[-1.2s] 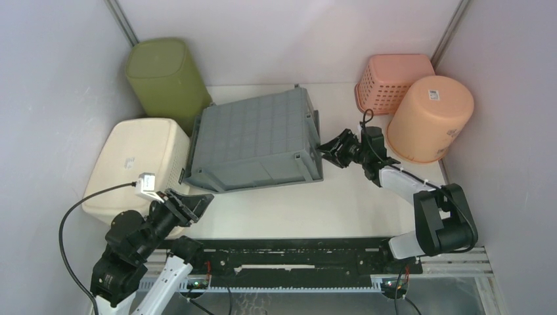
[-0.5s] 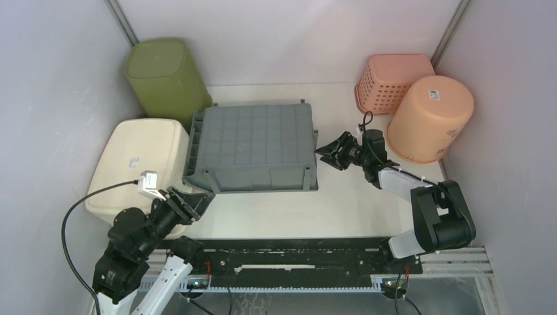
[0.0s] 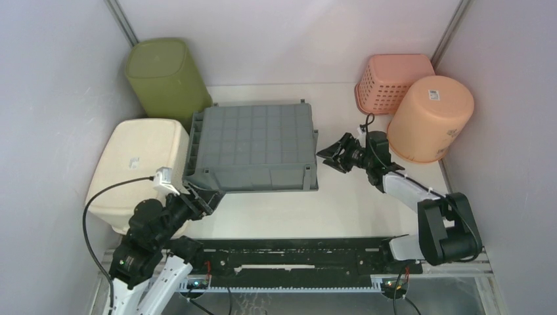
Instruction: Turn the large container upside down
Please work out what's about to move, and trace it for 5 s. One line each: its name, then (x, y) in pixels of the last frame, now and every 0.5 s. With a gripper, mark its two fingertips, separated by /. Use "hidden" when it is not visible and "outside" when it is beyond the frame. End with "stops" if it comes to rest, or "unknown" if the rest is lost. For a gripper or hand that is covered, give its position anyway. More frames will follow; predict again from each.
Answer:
large gray crate: (252, 147) (253, 146) (256, 143) (266, 126) (273, 110) (274, 100) stops
robot's left gripper: (212, 193)/(224, 189) (211, 186)/(227, 178) (214, 175)/(231, 167) (229, 165)/(246, 159) (234, 136)/(250, 131) (243, 126)/(258, 122) (212, 131)/(234, 126) (189, 161)/(213, 154) (184, 164)/(208, 158) (185, 159)/(209, 154) (187, 156)/(210, 152)
robot's right gripper: (317, 153)/(323, 160) (308, 167)/(318, 168) (276, 175)/(289, 172) (312, 149)/(326, 151) (318, 143)/(330, 147) (327, 119)/(339, 124) (351, 136)/(367, 142) (371, 162)/(395, 168) (375, 161)/(398, 168) (375, 151)/(397, 158) (370, 149)/(393, 154)

